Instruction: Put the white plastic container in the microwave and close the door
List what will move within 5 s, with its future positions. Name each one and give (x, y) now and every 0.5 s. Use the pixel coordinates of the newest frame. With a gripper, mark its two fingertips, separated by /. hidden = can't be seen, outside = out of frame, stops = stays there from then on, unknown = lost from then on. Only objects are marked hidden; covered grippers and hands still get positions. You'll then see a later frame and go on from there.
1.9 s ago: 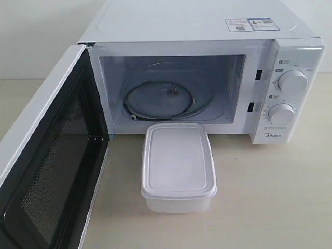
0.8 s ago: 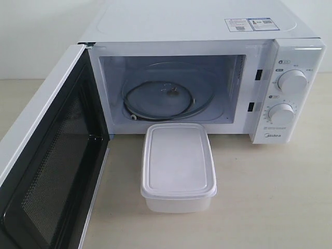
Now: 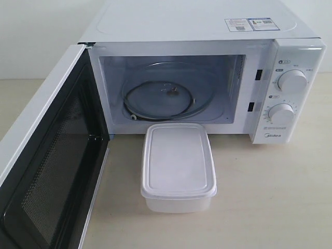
robot's right gripper: outside outside outside (293, 128)/(293, 128) (242, 155)/(242, 155) (219, 171)/(219, 171) (201, 154)/(217, 161) (203, 152)/(218, 160) (195, 163)/(210, 173) (194, 151)/(208, 161) (199, 160)/(213, 170)

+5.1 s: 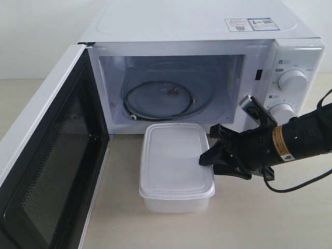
white plastic container: (177, 167) (172, 173) (156, 162) (143, 148) (159, 122) (174, 97) (176, 87) (167, 90) (164, 89) (161, 87) (160, 86)
robot's right gripper: (199, 161)/(212, 170) (199, 167)/(202, 169) (193, 152)/(196, 154) (174, 146)/(177, 148) (182, 119)/(185, 122) (201, 98)/(202, 103) (195, 102)/(196, 107) (178, 86)/(180, 99) (164, 110)/(164, 110) (156, 111)/(156, 111) (152, 118)/(153, 118)

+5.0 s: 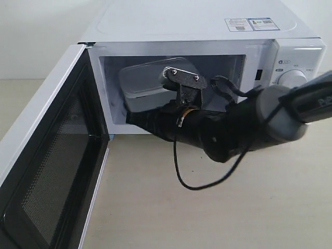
robot's right gripper: (152, 119)/(152, 119) (187, 109)/(187, 109) (230, 111)/(230, 111) (273, 88)/(273, 88) outside outside outside outside outside outside outside

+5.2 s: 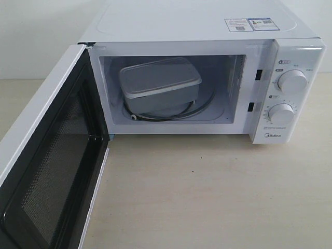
microwave door: (53, 163) (53, 163) (53, 163) (53, 163) (53, 163) (77, 162) (141, 143) (182, 114) (181, 108) (180, 102) (178, 98)
robot's left gripper: outside outside outside outside outside (31, 128)/(32, 128) (116, 121)/(118, 121) (127, 83)/(128, 83) (121, 76)/(122, 76) (118, 72)/(119, 72) (85, 66)/(87, 67)

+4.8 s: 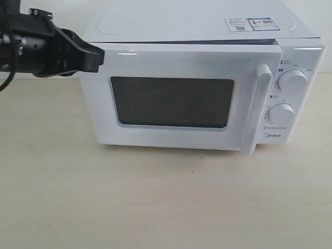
robot's left gripper: (105, 57)/(107, 57) (45, 91)/(47, 92) (24, 133)/(26, 133) (21, 129)/(23, 129) (14, 120)/(16, 121) stops
robot's right gripper: outside outside (212, 72)/(212, 72) (214, 77)/(214, 77) (231, 59)/(231, 59) (233, 53)/(233, 53) (235, 62)/(235, 62) (243, 57)/(243, 57) (272, 39)/(272, 39) (305, 12)/(305, 12) outside

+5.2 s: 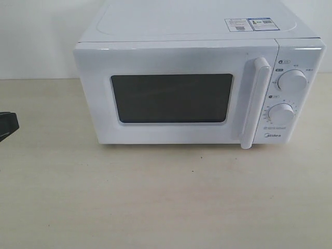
robot's left gripper: (13, 120)/(15, 120) (13, 120)/(15, 120) (13, 120)/(15, 120) (13, 120)/(15, 120) (13, 120)/(15, 120) (13, 120)/(15, 120) (13, 120)/(15, 120) outside outside outside outside

